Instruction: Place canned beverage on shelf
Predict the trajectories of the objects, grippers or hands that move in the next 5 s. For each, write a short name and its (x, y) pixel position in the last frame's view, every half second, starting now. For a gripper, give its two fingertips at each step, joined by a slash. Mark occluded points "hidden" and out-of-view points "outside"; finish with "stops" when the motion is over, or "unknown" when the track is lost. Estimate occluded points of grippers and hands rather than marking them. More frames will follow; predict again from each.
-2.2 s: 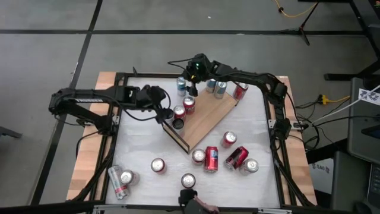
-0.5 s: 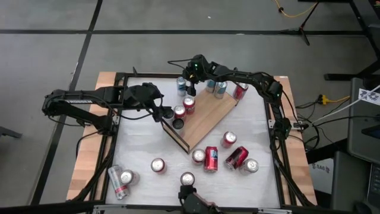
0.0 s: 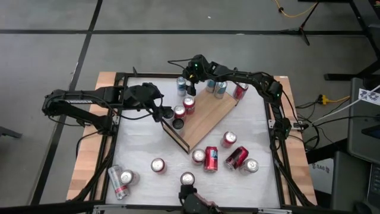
slim blue and silver can: (182, 86) (182, 86) (193, 73) (208, 73) (227, 91) (232, 96) stops
robot's right gripper: (180, 87)/(181, 77) (180, 85)/(181, 78) (183, 67)/(184, 59) (209, 68)/(210, 59) (226, 88)/(226, 79) (231, 99)/(233, 91) (230, 98)/(233, 90) (230, 98)/(232, 90) (230, 98)/(232, 89) (230, 97)/(234, 87) (229, 96)/(234, 85)

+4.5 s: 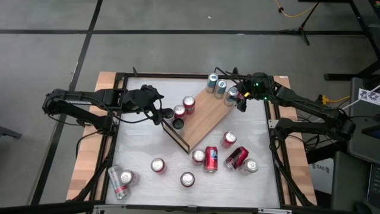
robot's right gripper: (230, 97)/(234, 87) (229, 96)/(234, 85) (229, 89)/(234, 78) (230, 87)/(235, 75) (229, 97)/(229, 86) (225, 113)/(224, 100) (229, 131)/(227, 118) (233, 142)/(232, 128) stops

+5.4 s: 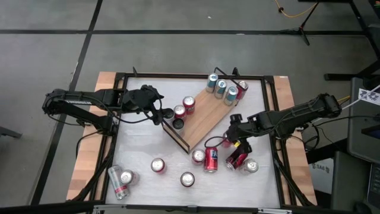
red soda can: (228, 139) (228, 140) (226, 140) (223, 139) (214, 135) (205, 131) (197, 126) (193, 124) stops
robot's right gripper: (233, 144)/(229, 131) (234, 145)/(229, 132) (230, 146)/(227, 133) (225, 143)/(225, 132) (216, 135)/(218, 123) (203, 125)/(206, 115) (196, 125)/(198, 115) (194, 125)/(196, 115) (193, 126)/(195, 115) (192, 127)/(195, 113) (195, 124)/(198, 109)

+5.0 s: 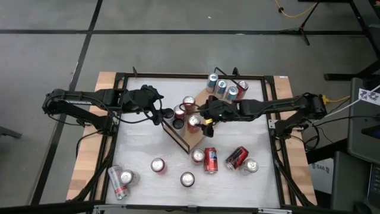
robot's right gripper: (195, 124)/(198, 109) (209, 119)/(215, 105) (203, 123)/(208, 110) (197, 125)/(201, 112) (199, 125)/(204, 112) (210, 117)/(215, 103) (230, 85)/(239, 73) (244, 71)/(255, 64) (239, 79)/(248, 74) (238, 86)/(247, 81) (239, 88)/(248, 82)

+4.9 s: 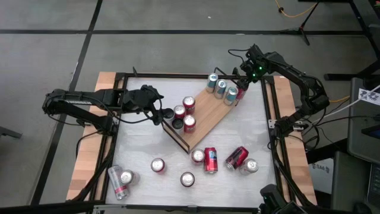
red soda can: (240, 90) (240, 90) (240, 90) (242, 89) (242, 89) (242, 89) (242, 89) (244, 88) (250, 90) (256, 94) (253, 100)
robot's right gripper: (239, 88)/(247, 82) (239, 89)/(247, 83) (238, 89)/(246, 84) (241, 89)/(250, 82) (241, 88)/(249, 82) (242, 87)/(248, 82) (242, 87)/(248, 82) (245, 87)/(251, 82) (249, 88)/(256, 83) (256, 93)/(263, 88) (256, 98)/(263, 93)

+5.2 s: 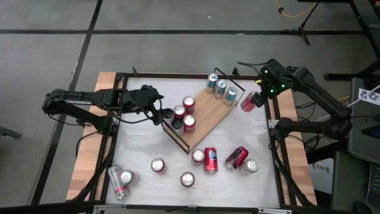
red soda can: (250, 102) (234, 108) (218, 111) (214, 111) (210, 112) (211, 112) (211, 113) (210, 114) stops
robot's right gripper: (252, 102)/(258, 96) (236, 108)/(241, 101) (219, 112)/(225, 105) (211, 112)/(217, 105) (210, 111)/(216, 105) (209, 112)/(217, 104) (210, 112)/(218, 103) (211, 116)/(218, 108) (211, 121)/(217, 114) (213, 118)/(220, 110) (209, 118)/(216, 109)

